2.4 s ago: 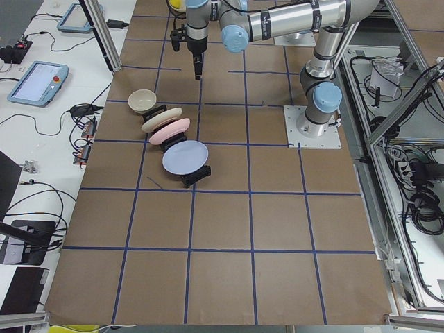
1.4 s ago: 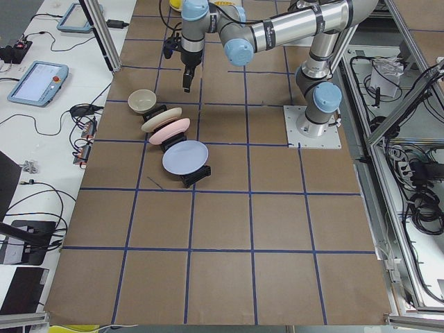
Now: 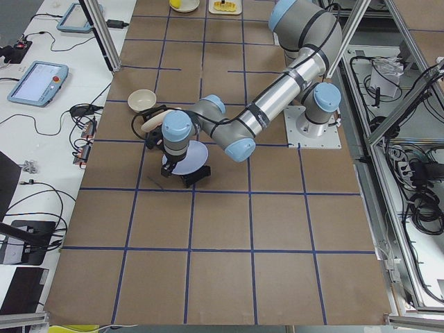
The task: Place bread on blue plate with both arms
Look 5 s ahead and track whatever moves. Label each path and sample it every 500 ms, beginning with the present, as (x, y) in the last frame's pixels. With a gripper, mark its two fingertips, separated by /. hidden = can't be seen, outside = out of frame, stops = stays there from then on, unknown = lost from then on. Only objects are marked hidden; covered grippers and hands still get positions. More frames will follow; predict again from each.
blue plate: (185, 157) (185, 157) (185, 157) (185, 157) (185, 157) (185, 152) (187, 141) (192, 115) (198, 89) (204, 64) (209, 58)
robot's left gripper: (167, 176)/(179, 158) (160, 182)/(172, 164) (159, 180)/(170, 163) (162, 180)/(172, 164) (167, 177)/(173, 166) (171, 169)/(171, 168) (175, 160)/(176, 159) (191, 133)/(191, 132) (203, 97)/(203, 96) (199, 78)/(199, 77) (205, 63)/(205, 62)
robot's right gripper: (222, 6)/outside (220, 10)/(220, 4) (219, 10)/(218, 8) (220, 0)/outside outside outside outside outside outside outside (222, 1)/(222, 0)

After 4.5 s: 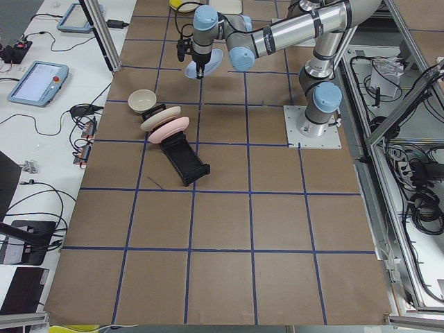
blue plate: (204, 64) (209, 58) (213, 53) (217, 61) (218, 67) stops
yellow bread: hidden hidden (218, 9) (213, 22) (210, 36) (218, 48) (221, 56) (222, 61) (223, 66) stops
robot's left gripper: (199, 78)/(199, 77) (204, 63)/(204, 62) (213, 63)/(213, 62) (213, 73)/(212, 65) (200, 92)/(201, 78) (189, 80)/(189, 65) (190, 75)/(191, 59) (195, 75)/(196, 60) stops
robot's right gripper: outside (222, 1)/outside (213, 11)/(213, 10) (206, 25)/(206, 24) (205, 38)/(204, 37) (213, 51)/(212, 50) (216, 57)/(216, 56) (216, 64)/(216, 63) (219, 67)/(217, 60) (204, 54)/(202, 44) (190, 21)/(187, 12)

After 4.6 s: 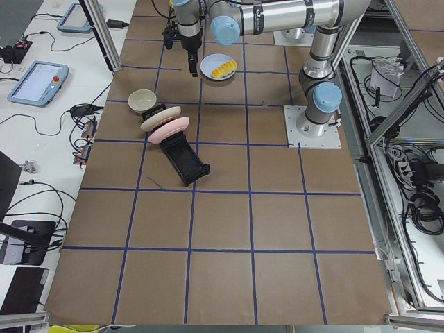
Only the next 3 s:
robot's right gripper: (198, 46)/(195, 37) (192, 12)/(190, 3) outside outside stops

